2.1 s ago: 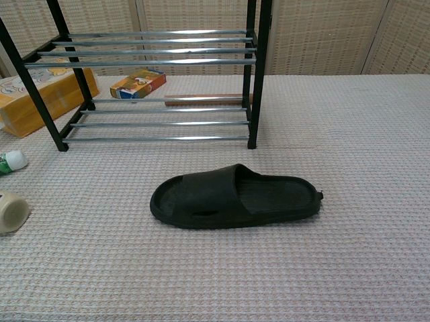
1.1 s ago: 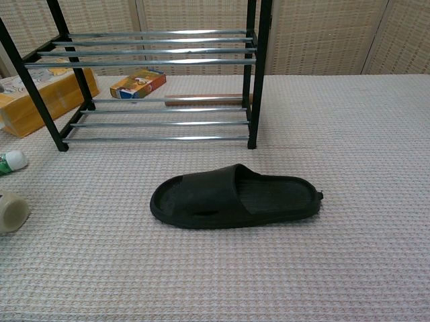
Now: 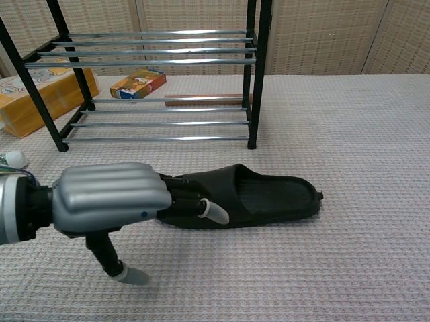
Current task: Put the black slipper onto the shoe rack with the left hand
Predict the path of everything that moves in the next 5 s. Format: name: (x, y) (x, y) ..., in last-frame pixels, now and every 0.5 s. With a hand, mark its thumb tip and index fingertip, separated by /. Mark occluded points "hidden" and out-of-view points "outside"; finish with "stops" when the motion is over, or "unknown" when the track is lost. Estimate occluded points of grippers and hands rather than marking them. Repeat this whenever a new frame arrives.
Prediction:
black slipper: (234, 199) (228, 186) (212, 176) (212, 176) (212, 176) (208, 180) (188, 189) (144, 204) stops
five-fingered robot hand: (148, 280)/(227, 222) (142, 260)/(212, 208) (124, 225)/(184, 173) (148, 220)/(210, 164) (182, 224)/(248, 176) (165, 225)/(232, 189) (125, 220)/(190, 192) (83, 214)/(148, 184) (98, 224)/(175, 196) (102, 233)/(180, 219) (105, 232)/(183, 225)

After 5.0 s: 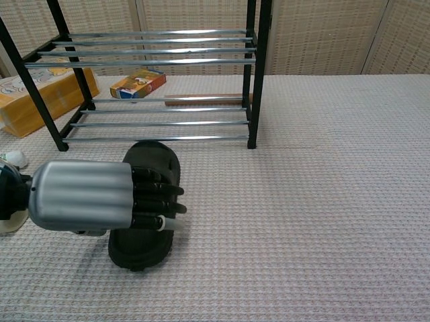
black slipper: (144, 204) (144, 204) (146, 206) (146, 213) (142, 203) (152, 176) (163, 145) (163, 129) (161, 122) (158, 121) (157, 127)
five-fingered robot hand: (105, 232)/(183, 225) (111, 229)/(176, 231) (113, 232)/(177, 237) (110, 239)/(178, 244) (107, 227)/(176, 230) (117, 202)/(189, 198) (133, 171)/(199, 163) (139, 155)/(198, 146) (140, 146)/(196, 139) (133, 141)/(194, 132) (129, 144)/(194, 133)

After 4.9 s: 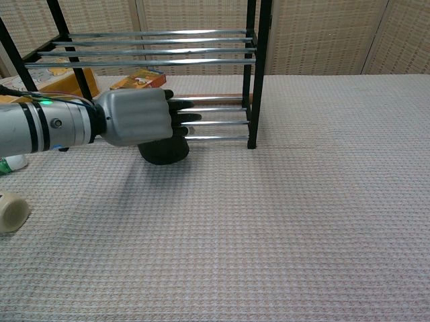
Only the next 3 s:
black slipper: (157, 127) (158, 126) (157, 126) (149, 120) (144, 118) stops
five-fingered robot hand: (130, 142)/(194, 131) (124, 153)/(193, 140) (127, 160)/(189, 151) (119, 154)/(175, 145) (107, 156)/(163, 145) (83, 178)/(150, 144) (7, 180)/(60, 124)

